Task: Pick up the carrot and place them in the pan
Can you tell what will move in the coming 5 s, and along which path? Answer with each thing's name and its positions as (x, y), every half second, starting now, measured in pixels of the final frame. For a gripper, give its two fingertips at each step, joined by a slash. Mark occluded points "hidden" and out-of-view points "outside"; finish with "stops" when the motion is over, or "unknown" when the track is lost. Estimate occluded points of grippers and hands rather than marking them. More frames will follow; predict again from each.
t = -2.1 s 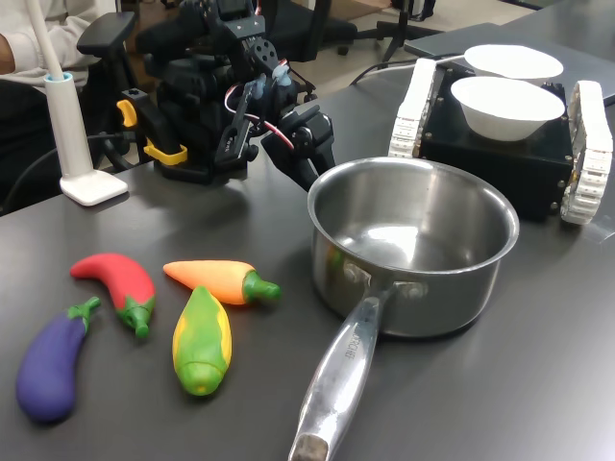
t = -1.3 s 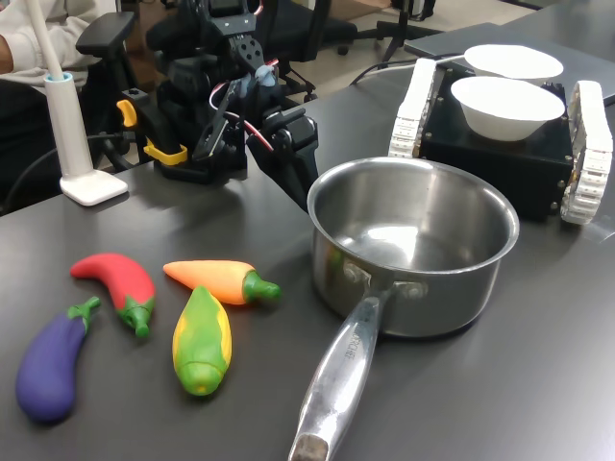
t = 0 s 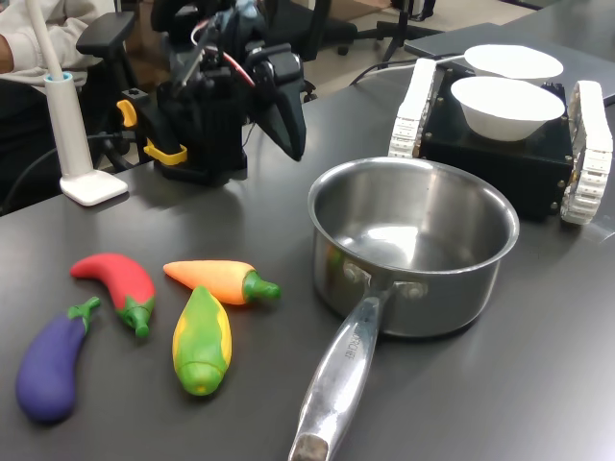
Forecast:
black robot gripper: (295, 159)/(300, 158) (281, 137)/(285, 135) (263, 142)/(277, 133) (246, 162)/(275, 139) (220, 188)/(271, 155) (193, 216)/(266, 174) (183, 242)/(264, 196) (185, 266)/(263, 221) (184, 288)/(261, 244) (186, 304)/(262, 264) (196, 305)/(254, 277)

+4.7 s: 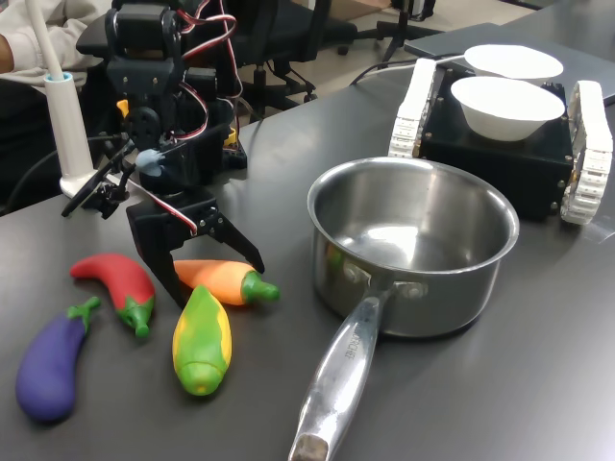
orange toy carrot: (222, 281) (226, 283) (223, 275) (216, 258) (232, 206) (253, 146) (321, 94) (370, 72) (383, 95) (386, 141) (392, 160)
black robot gripper: (186, 310)/(262, 272) (203, 301)/(248, 280) (208, 289)/(239, 277) (207, 276)/(234, 266) (222, 222)/(248, 219) (242, 157)/(266, 159) (308, 106)/(334, 105) (360, 87)/(385, 83) (375, 113)/(399, 109) (378, 158)/(400, 158) (379, 176)/(413, 166)

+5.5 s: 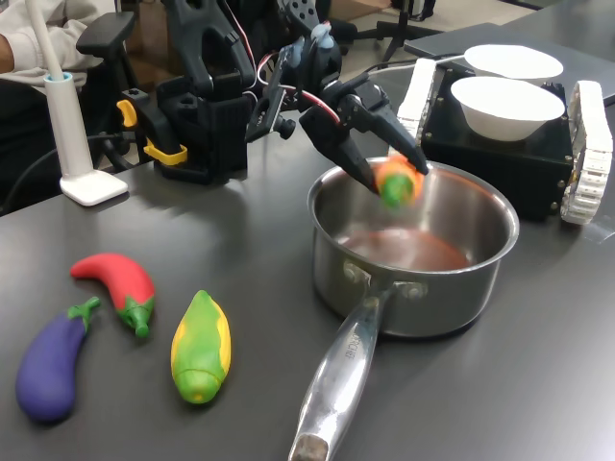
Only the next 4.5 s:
orange toy carrot: (398, 180) (412, 207) (425, 235) (433, 252) stops
black robot gripper: (380, 195)/(426, 174) (383, 148)/(413, 134) (387, 101)/(401, 93) (391, 55)/(396, 48) (382, 78)/(385, 71) (376, 127)/(381, 123) (369, 160)/(375, 155) (362, 184)/(368, 178) (357, 190)/(363, 184) (357, 190)/(363, 184)

